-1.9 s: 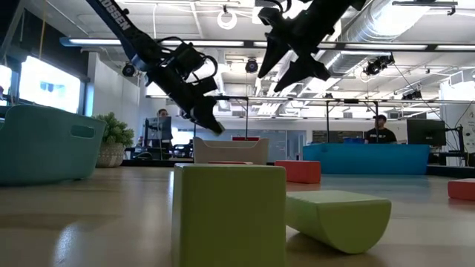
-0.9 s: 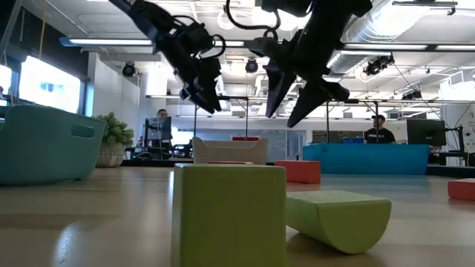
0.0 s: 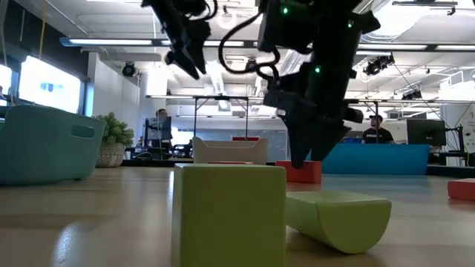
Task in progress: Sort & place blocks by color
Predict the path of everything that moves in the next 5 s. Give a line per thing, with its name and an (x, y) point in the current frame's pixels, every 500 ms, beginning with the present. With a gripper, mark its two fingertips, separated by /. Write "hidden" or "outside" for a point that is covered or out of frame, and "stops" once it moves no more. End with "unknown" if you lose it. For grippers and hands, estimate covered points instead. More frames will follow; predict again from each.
orange rectangular block: (298, 171) (296, 171) (249, 131) (206, 57) (197, 35) (189, 19) (185, 10) (185, 10) (186, 10) (186, 10) (171, 19)
robot's left gripper: (196, 77)/(203, 72) (168, 42)/(175, 36) (156, 33)/(162, 25) (165, 23)/(163, 13) (176, 11)/outside (182, 6)/outside (182, 5)/outside (183, 7)/outside (186, 15)/(183, 3) (188, 16)/(187, 10) (171, 25)/(169, 19)
robot's right gripper: (295, 168)/(312, 166) (301, 177)/(309, 176) (254, 135)/(260, 137) (209, 62)/(214, 66) (198, 36)/(202, 41) (187, 17)/(191, 23) (185, 12)/(189, 18) (188, 17)/(193, 22) (186, 10)/(189, 16) (187, 13)/(191, 19) (190, 21)/(198, 33)

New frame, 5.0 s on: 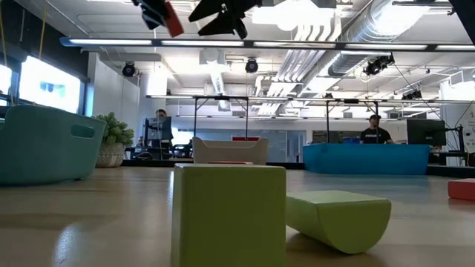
orange rectangular block: (171, 19) (126, 27) (73, 62) (58, 92) (59, 94) hidden hidden hidden hidden hidden hidden
robot's left gripper: (171, 25)/(169, 19) (129, 37)/(125, 28) (78, 71)/(72, 62) (65, 102)/(59, 96) (65, 106)/(57, 99) (70, 108)/(51, 96) (70, 109)/(51, 96) (70, 109)/(51, 96) (71, 109)/(51, 96) (71, 108)/(51, 96) (73, 109)/(55, 97)
robot's right gripper: (190, 21)/(198, 33) (209, 46)/(217, 57) (219, 50)/(227, 62) (228, 46)/(239, 62) (225, 46)/(244, 61) (225, 75)/(248, 85) (230, 111)/(257, 117) (236, 156)/(266, 157) (242, 188)/(269, 186) (253, 179)/(266, 178) (269, 120)/(278, 119)

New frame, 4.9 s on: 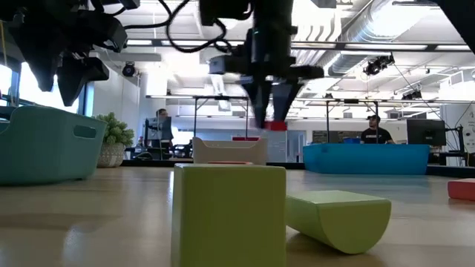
small red block: (275, 126) (291, 92) (314, 97) (339, 122) (358, 142) hidden hidden hidden hidden hidden hidden
robot's left gripper: (72, 109)/(53, 97) (80, 111)/(69, 103) (88, 99)/(86, 89) (117, 82)/(122, 73) (166, 70)/(178, 58) (181, 62)/(192, 49) (190, 53)/(201, 39) (197, 45)/(208, 28) (199, 20)/outside (204, 15)/outside (227, 40)/(220, 16)
robot's right gripper: (263, 129)/(274, 128) (289, 95)/(295, 93) (314, 101)/(318, 96) (351, 130)/(355, 126) (355, 151)/(361, 149) (354, 152)/(365, 150) (352, 153)/(363, 151) (344, 121)/(355, 122) (333, 95)/(344, 101) (331, 83)/(344, 93) (336, 67)/(351, 79)

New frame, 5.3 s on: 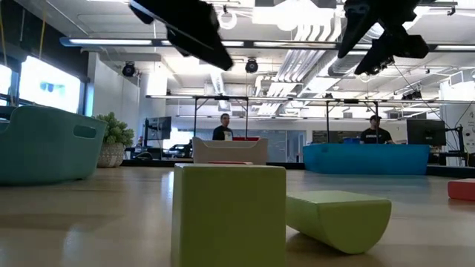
orange block: (230, 179) (230, 179) (230, 179) (229, 179) (214, 171) (144, 126) (73, 82) (24, 113) (0, 121) hidden hidden
robot's left gripper: (243, 75)/(237, 59) (260, 128)/(257, 125) (261, 166)/(257, 171) (262, 189)/(259, 199) (247, 182)/(246, 185) (175, 90)/(175, 89) (82, 91)/(85, 91) (32, 121)/(35, 124) (22, 125)/(23, 129) (7, 126)/(6, 131) (27, 115)/(28, 117)
robot's right gripper: (340, 61)/(355, 75) (341, 63)/(356, 77) (342, 65)/(357, 78) (342, 65)/(357, 79) (343, 66)/(358, 79) (350, 69)/(364, 81) (379, 70)/(387, 84) (469, 63)/outside outside outside outside

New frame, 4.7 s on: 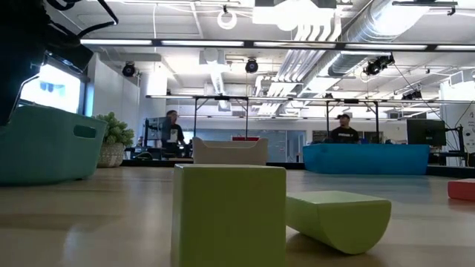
flat red block: hidden hidden hidden hidden (364, 54) (354, 78) (344, 102) hidden hidden hidden hidden
robot's left gripper: (6, 126)/(4, 131) (39, 96)/(40, 95) (105, 49)/(112, 43) (153, 42)/(164, 29) (161, 38)/(173, 23) (161, 39)/(174, 23) (161, 39)/(174, 23) (161, 39)/(174, 23) (157, 38)/(172, 20) (149, 39)/(164, 14) (176, 33)/outside
robot's right gripper: outside outside outside outside (367, 54)/(372, 58) (354, 71)/(359, 71) (337, 111)/(341, 110) (340, 142)/(344, 141) (336, 136)/(344, 134) (314, 103)/(324, 104) (304, 91)/(316, 93)

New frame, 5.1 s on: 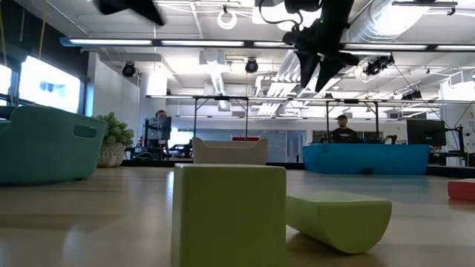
green cube: (229, 219) (229, 219) (229, 219) (229, 219) (229, 219) (229, 219) (219, 215) (210, 210) (201, 206) (229, 140) (246, 102)
robot's left gripper: (173, 34)/(184, 2) (172, 39)/(179, 2) (180, 60)/(189, 24) (223, 92)/(249, 52) (241, 127)/(279, 99) (256, 161)/(303, 135) (252, 202)/(295, 206) (264, 233)/(302, 255) (268, 241)/(275, 255) (250, 141)/(254, 143) (254, 109)/(258, 109)
robot's right gripper: (304, 89)/(316, 92) (299, 77)/(314, 83) (297, 68)/(313, 74) (296, 67)/(312, 74) (296, 67)/(312, 74) (295, 68)/(312, 74) (294, 80)/(310, 85) (295, 85)/(311, 89) (299, 85)/(315, 91) (314, 85)/(329, 91) (360, 89)/(364, 92)

